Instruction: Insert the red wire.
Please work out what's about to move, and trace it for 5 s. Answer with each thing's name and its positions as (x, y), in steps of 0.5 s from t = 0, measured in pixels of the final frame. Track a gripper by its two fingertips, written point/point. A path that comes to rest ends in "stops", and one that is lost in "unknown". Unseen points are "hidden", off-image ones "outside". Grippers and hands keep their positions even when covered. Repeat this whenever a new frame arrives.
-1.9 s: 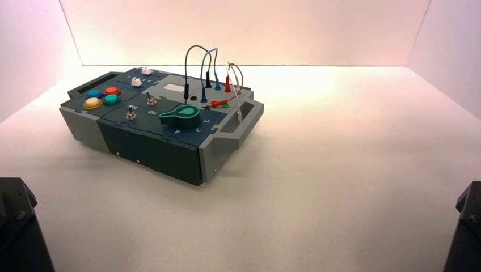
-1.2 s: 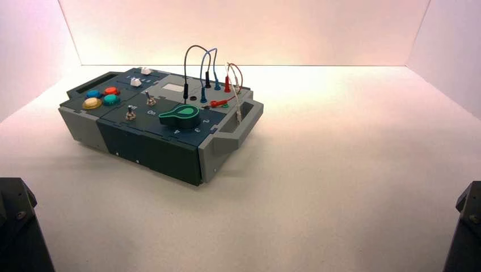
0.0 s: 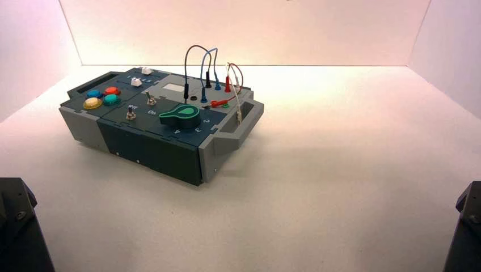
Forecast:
robot's right gripper: outside outside/(273, 42) (204, 19)/(260, 43) (200, 47)/(247, 40) (201, 52)/(236, 31) (199, 80)/(225, 52) (209, 99)/(226, 64) (222, 102)/(232, 66) (226, 110)/(234, 79) (230, 98)/(232, 91) (233, 87)/(235, 81)

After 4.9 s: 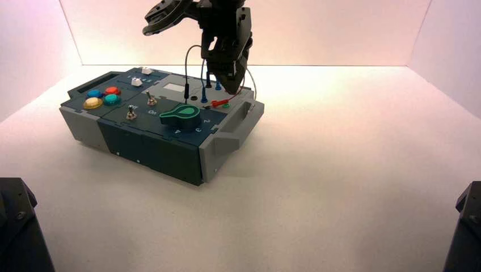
robot's right gripper: (231, 90)/(233, 82) (218, 103)/(230, 81) (168, 104)/(224, 95) (193, 96)/(245, 92) (205, 95)/(258, 91) (203, 92)/(255, 89) (199, 90)/(251, 87) (196, 93)/(247, 90) (193, 90)/(240, 88) (195, 94)/(234, 92) (195, 91)/(237, 88)

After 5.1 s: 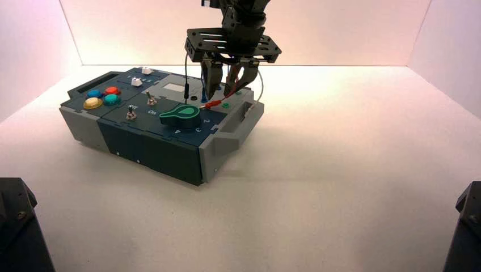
red wire with plugs: (223, 89) (223, 89) (223, 89) (220, 89) (217, 89) (218, 89) (218, 89) (221, 86) (224, 79) (226, 75) (224, 79)
robot's right gripper: (196, 93)/(239, 90) (195, 95)/(238, 93) (199, 97)/(236, 94) (205, 99)/(231, 97) (198, 93)/(227, 92) (200, 94)/(225, 92) (210, 94)/(216, 93) (218, 91)/(218, 91) (228, 73)/(229, 72) (232, 67)/(233, 67) (226, 73)/(226, 73)

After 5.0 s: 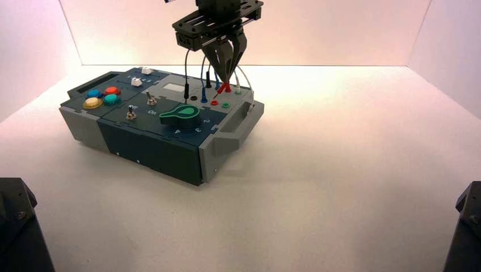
robot's left gripper: outside outside (71, 9)/(83, 9) (74, 14)/(85, 14) (86, 8)/(91, 8) (87, 8)/(91, 8) (87, 9)/(91, 9) (87, 8)/(92, 8) stops
robot's right gripper: (226, 73)/(226, 73) (228, 76)/(228, 76) (225, 73)/(226, 72) (222, 73)/(222, 73) (223, 73)/(223, 73) (223, 74)/(223, 73) (220, 78)/(220, 78) (211, 81)/(211, 80) (210, 87)/(210, 87) (192, 101)/(221, 77) (195, 78)/(228, 54)

